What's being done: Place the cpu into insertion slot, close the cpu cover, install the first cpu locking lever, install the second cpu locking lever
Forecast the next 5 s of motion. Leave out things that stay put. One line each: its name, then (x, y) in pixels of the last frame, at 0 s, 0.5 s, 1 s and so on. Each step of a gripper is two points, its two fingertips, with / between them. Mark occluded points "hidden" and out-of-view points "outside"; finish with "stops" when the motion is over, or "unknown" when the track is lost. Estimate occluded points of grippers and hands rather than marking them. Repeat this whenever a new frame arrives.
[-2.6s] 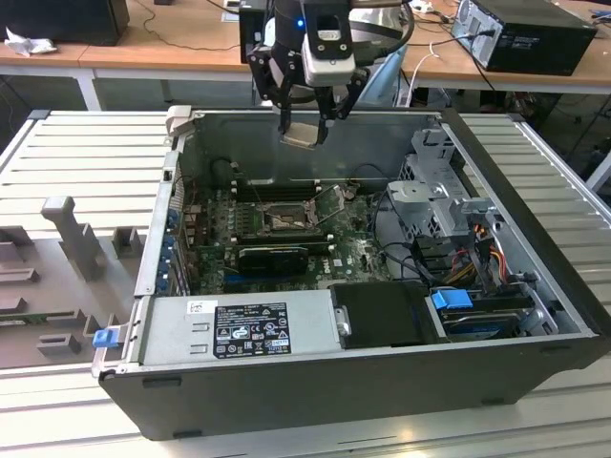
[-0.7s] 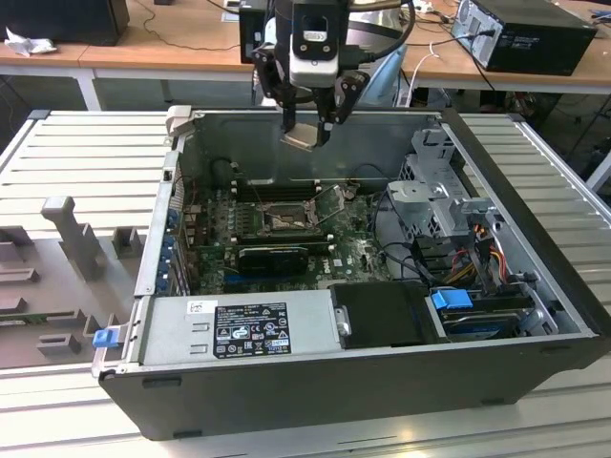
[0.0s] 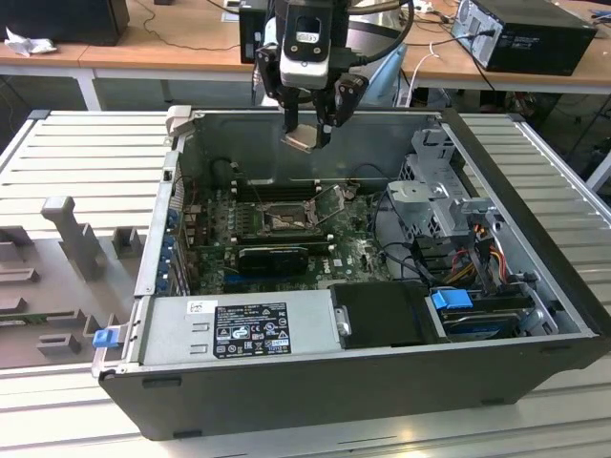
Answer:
gripper: (321, 157)/(293, 143) (321, 158)/(294, 143) (321, 159)/(295, 144) (321, 160)/(296, 144) (320, 163)/(296, 147) (320, 164)/(296, 149) (320, 166)/(298, 149) (319, 168)/(300, 150) (319, 169)/(302, 150) stops

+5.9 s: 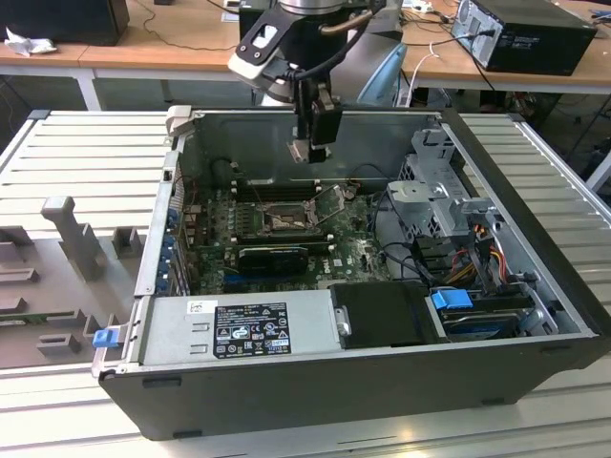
square silver CPU: (309, 150) (309, 152) (309, 155) (309, 158) (309, 160) (308, 165) (307, 170) (306, 175) (305, 180) (303, 184) (302, 186)
gripper: (316, 173)/(306, 153) (315, 175)/(308, 154) (314, 177)/(309, 156) (313, 183)/(309, 162) (313, 185)/(309, 164) (312, 190)/(308, 169) (311, 194)/(307, 173) (310, 198)/(306, 177) (309, 204)/(305, 183) (305, 209)/(303, 188) (304, 211)/(302, 190)

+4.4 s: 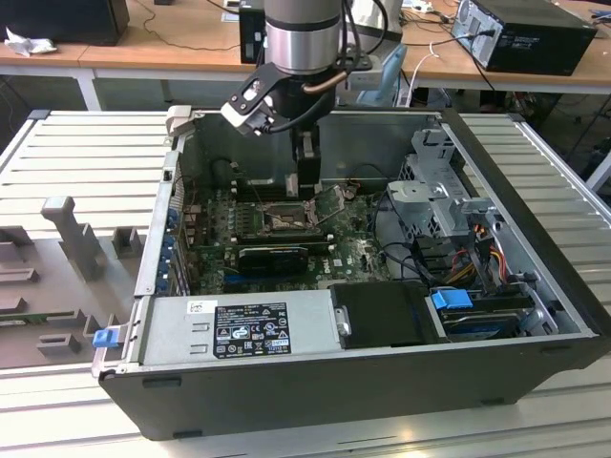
square silver CPU: (304, 184) (303, 186) (302, 187) (301, 188) (300, 189) (300, 190) (299, 192) (298, 196) (298, 201) stops
gripper: (306, 209)/(303, 187) (304, 211)/(302, 190) (304, 212)/(302, 190) (303, 213)/(301, 191) (302, 214)/(300, 193) (302, 215)/(300, 193) (301, 216)/(299, 195) (301, 220)/(299, 198) (300, 226)/(298, 205) stops

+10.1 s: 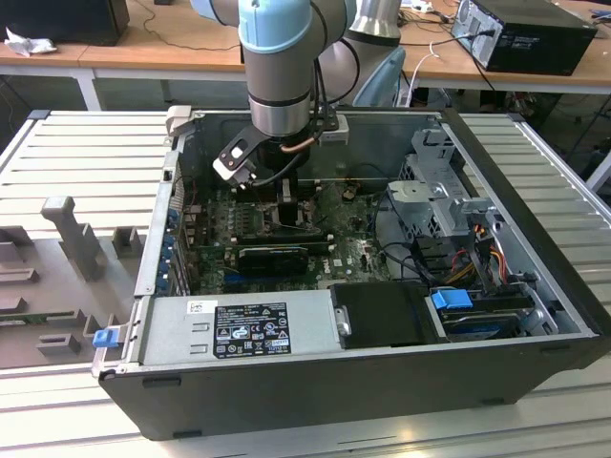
gripper: (288, 241)/(286, 221) (288, 241)/(286, 218) (288, 239)/(286, 216) (288, 237)/(286, 214) (288, 230)/(287, 223) (287, 225)/(287, 225) (287, 224)/(287, 224) (288, 222)/(288, 222) (291, 222)/(291, 222) (291, 219)/(291, 218) (291, 214)/(291, 214)

